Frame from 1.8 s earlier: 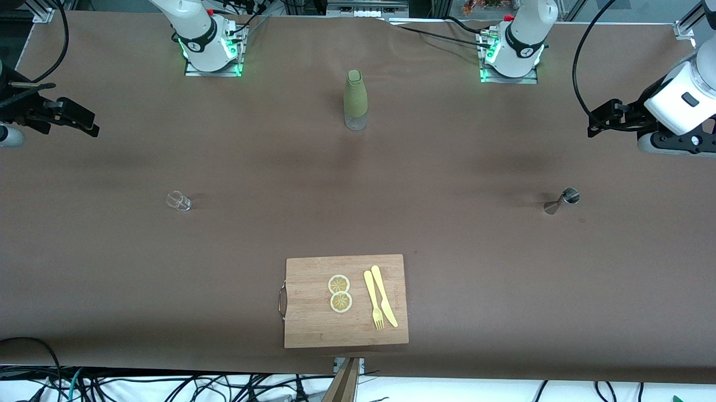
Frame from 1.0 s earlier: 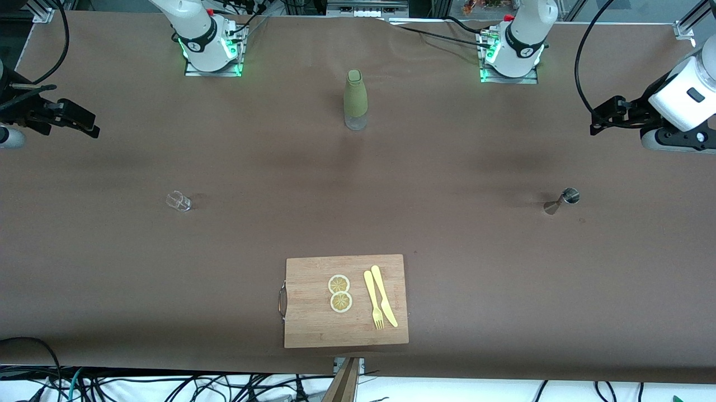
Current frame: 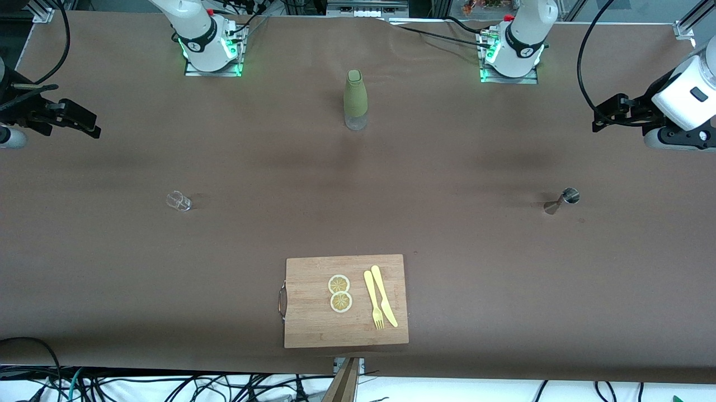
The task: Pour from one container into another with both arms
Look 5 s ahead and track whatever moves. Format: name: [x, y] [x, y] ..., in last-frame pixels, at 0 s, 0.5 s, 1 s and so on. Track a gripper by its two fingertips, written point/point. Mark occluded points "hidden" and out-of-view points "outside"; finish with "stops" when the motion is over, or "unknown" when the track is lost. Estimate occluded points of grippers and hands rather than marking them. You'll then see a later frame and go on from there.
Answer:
robot's left gripper: [595, 127]/[641, 131] [592, 123]/[636, 126] [592, 120]/[637, 123] [593, 121]/[638, 124] [593, 121]/[637, 124] [596, 119]/[640, 127] [639, 114]/[684, 129] [695, 105]/outside outside [711, 119]/outside [680, 133]/[691, 168]
robot's right gripper: [51, 132]/[96, 135] [51, 132]/[96, 135] [51, 132]/[96, 135] [52, 132]/[97, 135] [52, 132]/[97, 135] [52, 132]/[97, 135] [54, 133]/[99, 136] [75, 149]/[119, 143] [74, 169]/[106, 141] [99, 189]/[109, 155] [129, 204]/[130, 172]

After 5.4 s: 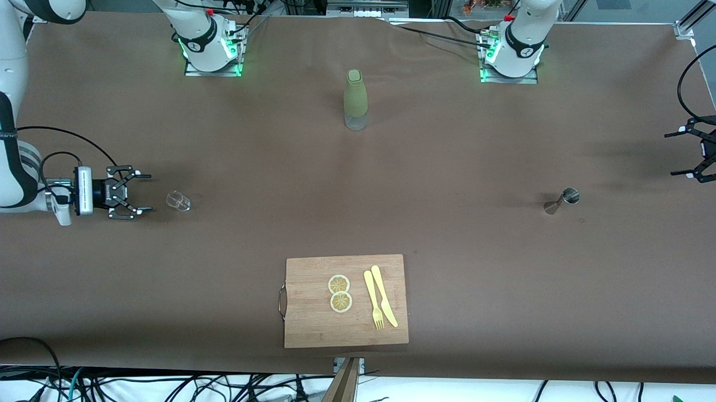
small clear glass cup: [179, 201] [179, 201] [179, 201] [179, 201] [178, 202] [178, 204] [179, 207] [181, 209] [184, 212] [190, 214] [202, 217]
robot's left gripper: [664, 139]/[670, 173] [640, 148]/[643, 181] [627, 152]/[630, 183] [612, 166]/[617, 196] [584, 189]/[590, 219] [567, 192]/[572, 221] [558, 190]/[563, 218] [549, 191]/[554, 219] [546, 194]/[550, 216] [545, 203]/[546, 208] [542, 207]/[542, 210]
robot's right gripper: [151, 207]/[150, 177] [163, 214]/[163, 185] [169, 216]/[170, 188] [178, 218]/[178, 190] [181, 220]/[181, 194] [179, 222]/[179, 197] [180, 221]/[180, 198] [183, 216]/[183, 202] [187, 219]/[186, 205] [194, 221]/[191, 205] [207, 225]/[204, 209]

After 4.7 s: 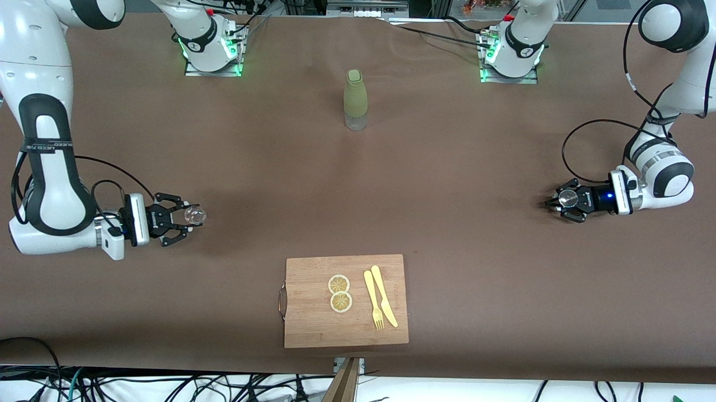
small clear glass cup: [195, 216] [209, 218] [226, 215] [257, 208] [288, 201] hidden hidden hidden hidden hidden hidden
metal jigger: [560, 202] [549, 207] [518, 211] [473, 216] [429, 221] [396, 217] [375, 211] [365, 209] [358, 207] hidden hidden
robot's left gripper: [544, 203]/[545, 206] [533, 210]/[533, 213] [499, 214]/[499, 217] [453, 223]/[453, 226] [410, 225]/[411, 228] [381, 220]/[382, 223] [360, 212]/[361, 215] [350, 212]/[351, 215] [341, 209]/[342, 212] [336, 206]/[337, 209] [334, 206]/[335, 209]
robot's right gripper: [200, 223]/[197, 207] [212, 225]/[209, 208] [226, 223]/[224, 206] [253, 219]/[252, 202] [282, 210]/[282, 193] [299, 206]/[301, 188] [316, 200]/[319, 182] [321, 201]/[325, 184] [323, 203]/[327, 187] stops

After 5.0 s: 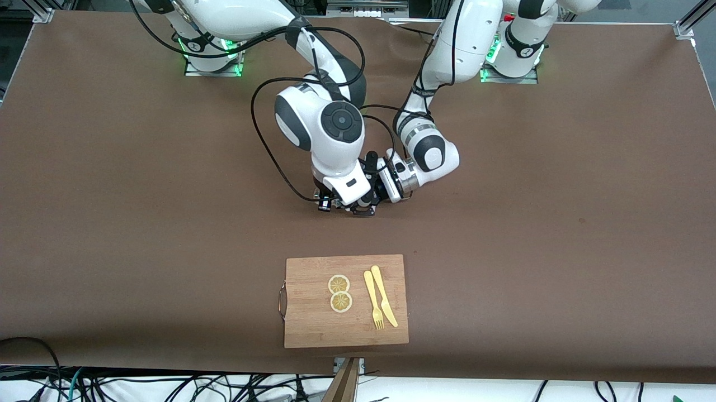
small clear glass cup: hidden hidden [348, 201] [349, 201] [350, 202] [350, 202] hidden hidden hidden [254, 233] [217, 223]
metal jigger: hidden hidden hidden hidden hidden hidden hidden hidden hidden [405, 244] [449, 248]
robot's left gripper: [334, 206]/[335, 209] [334, 207]/[335, 209] [334, 206]/[335, 209] [335, 207]/[336, 209] [335, 207]/[336, 209] [335, 207]/[336, 210] [336, 208]/[337, 211] [335, 211]/[337, 213] [353, 229]/[354, 232] [391, 255]/[393, 258] [441, 267]/[443, 270]
robot's right gripper: [324, 207]/[327, 191] [324, 208]/[326, 192] [327, 206]/[328, 191] [327, 206]/[328, 191] [328, 205]/[328, 190] [329, 204]/[329, 189] [326, 207]/[327, 192] [319, 217]/[322, 201] [295, 235]/[299, 217] [247, 243]/[249, 224] [204, 231]/[201, 214]

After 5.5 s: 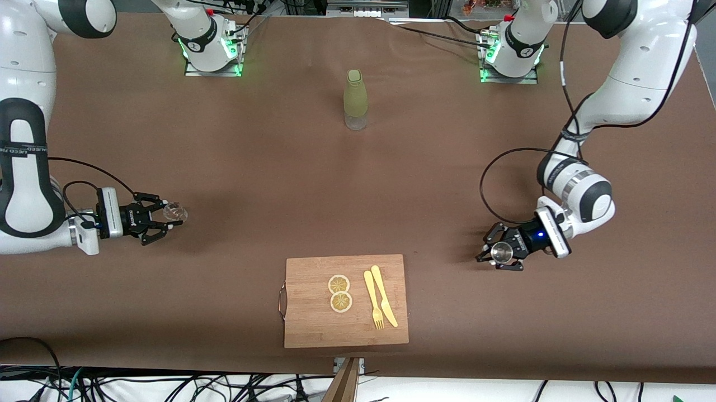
metal jigger: [496, 254] [521, 238] [546, 222] [562, 211] [566, 206] stops
robot's left gripper: [477, 258]/[478, 262] [511, 232]/[512, 235] [539, 219]/[540, 222] [543, 211]/[543, 214] [548, 206]/[548, 209] [548, 205]/[548, 208] [547, 203]/[548, 206] [549, 203]/[549, 205] [549, 201]/[549, 206] [551, 192]/[554, 215] [558, 191]/[562, 219]
robot's right gripper: [182, 221]/[178, 206] [178, 217]/[175, 203] [180, 216]/[178, 203] [174, 226]/[169, 199] [135, 224]/[131, 195] [95, 220]/[93, 186] [79, 214]/[91, 180] [91, 204]/[117, 174] [107, 198]/[140, 178] [114, 200]/[154, 193] [123, 201]/[162, 203]

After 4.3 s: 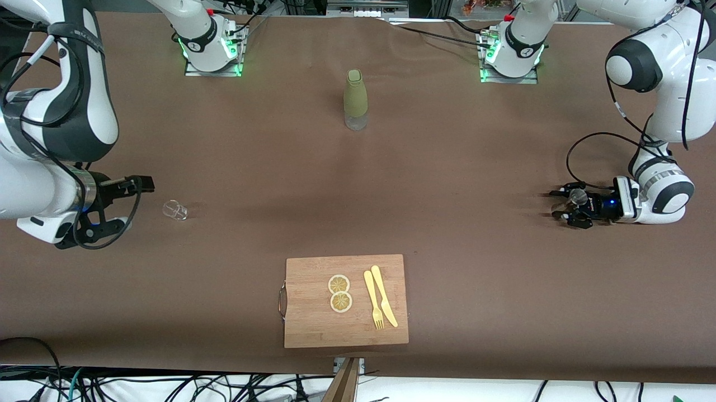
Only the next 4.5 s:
robot's left gripper: [549, 195]/[552, 212] [555, 191]/[559, 218] [566, 195]/[571, 222] [589, 197]/[594, 224] [610, 200]/[612, 228] [637, 196]/[638, 228] [631, 183]/[636, 217] [609, 176]/[618, 211] [607, 168]/[626, 201] [591, 170]/[620, 194]
robot's right gripper: [111, 199]/[149, 188] [122, 202]/[161, 203] [121, 186]/[159, 188] [111, 157]/[151, 159] [99, 123]/[140, 126] [80, 100]/[122, 103] [54, 106]/[97, 111] stops

